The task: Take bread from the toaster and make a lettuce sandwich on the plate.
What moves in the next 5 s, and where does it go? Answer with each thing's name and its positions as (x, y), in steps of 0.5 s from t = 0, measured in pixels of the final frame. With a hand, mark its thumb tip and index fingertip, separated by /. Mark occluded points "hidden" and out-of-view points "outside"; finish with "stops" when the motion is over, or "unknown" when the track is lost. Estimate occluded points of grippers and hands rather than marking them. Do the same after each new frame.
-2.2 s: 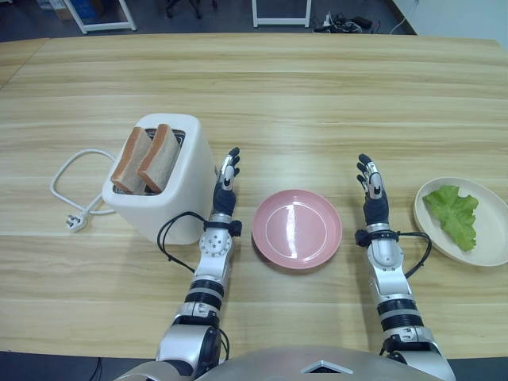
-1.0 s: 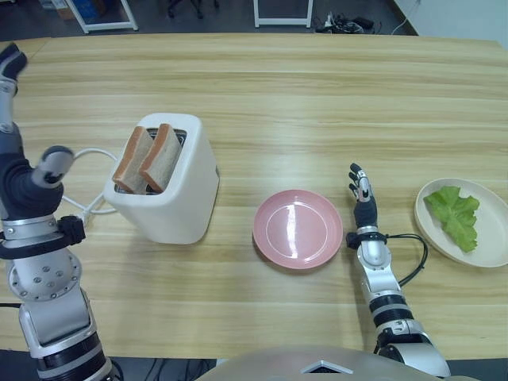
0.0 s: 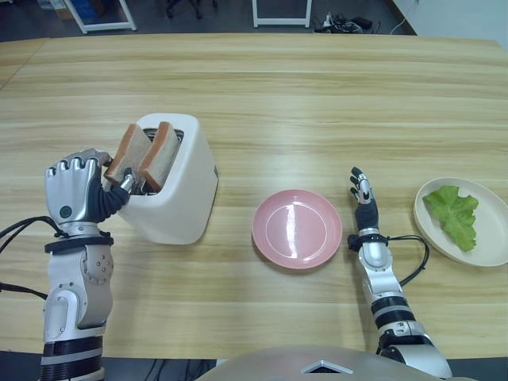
bread slice: (129, 157) (60, 83) (276, 172) (308, 230) (298, 237) stops
green lettuce leaf: (453, 215) (453, 215) (453, 215) (453, 215) (453, 215) (453, 215) (453, 215) (447, 191) (386, 176) (300, 192) (297, 213)
cream plate: (466, 221) (466, 221) (466, 221) (466, 221) (466, 221) (466, 221) (466, 221) (473, 221) (479, 220) stops
left robot hand: (129, 171)/(110, 160) (59, 119)/(26, 106) (249, 167)/(240, 152) (294, 218)/(286, 206) (294, 219)/(283, 151) (261, 210)/(256, 157) (259, 209)/(255, 163) (260, 210)/(256, 165) (259, 208)/(255, 166) stops
right robot hand: (363, 182)/(354, 168) (361, 183)/(353, 171) (361, 183)/(353, 171) (360, 183)/(352, 171) (360, 183)/(352, 171) (410, 175)/(450, 125) (429, 211)/(465, 177) (443, 197)/(462, 175) (395, 180)/(402, 164) (310, 196)/(311, 182) (307, 227)/(306, 213)

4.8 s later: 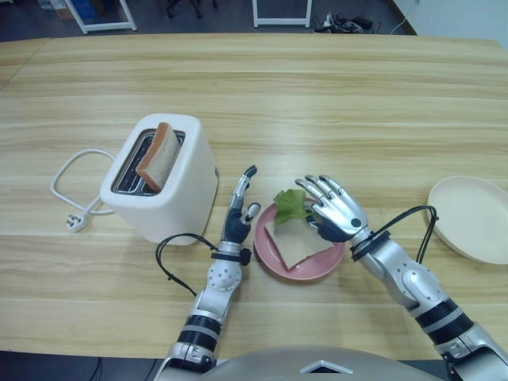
bread slice: (159, 160) (159, 160) (159, 160) hidden hidden (139, 125) (169, 113) (278, 201) (300, 227) (296, 229) (303, 224)
green lettuce leaf: (297, 207) (296, 222) (296, 230) (297, 230) (297, 230) (297, 230) (297, 230) (297, 230) (297, 231) (296, 231) (303, 227)
left robot hand: (258, 206)/(255, 167) (261, 207)/(257, 171) (260, 207)/(248, 161) (240, 195)/(192, 96) (190, 166)/(156, 107) (141, 138)/(119, 118) (126, 119)/(109, 107) (254, 188)/(244, 181) (283, 209)/(273, 201) (280, 214)/(270, 205) (275, 219)/(265, 195)
right robot hand: (308, 219)/(307, 204) (307, 238)/(304, 226) (309, 249)/(311, 217) (375, 183)/(378, 136) (371, 187)/(376, 142) (368, 190)/(374, 149) (367, 190)/(373, 152) (371, 188)/(377, 152) (324, 244)/(323, 189) (295, 285)/(286, 229) (304, 274)/(300, 212)

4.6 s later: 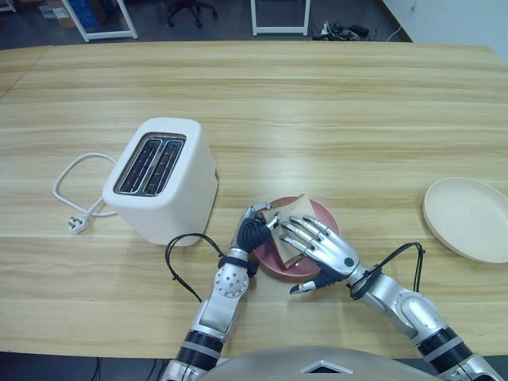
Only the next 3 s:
bread slice: (296, 237) (306, 230) (316, 224) (316, 222) (313, 213) (304, 171) (304, 168)
bread slice: (294, 229) (306, 223) (317, 218) (317, 215) (313, 206) (305, 165) (305, 163)
green lettuce leaf: (296, 231) (304, 226) (313, 220) (313, 219) (311, 211) (303, 168) (303, 166)
pink plate: (296, 237) (305, 231) (314, 225) (314, 223) (310, 213) (304, 171) (304, 168)
left robot hand: (279, 214)/(269, 206) (274, 220)/(264, 192) (269, 226)/(258, 178) (266, 232)/(259, 204) (267, 231)/(264, 225) (280, 197)/(277, 191) (240, 151)/(251, 144)
right robot hand: (291, 291)/(280, 237) (307, 269)/(305, 206) (323, 247)/(331, 174) (337, 249)/(343, 207) (345, 246)/(348, 238) (331, 200)/(334, 192) (381, 172)/(371, 160)

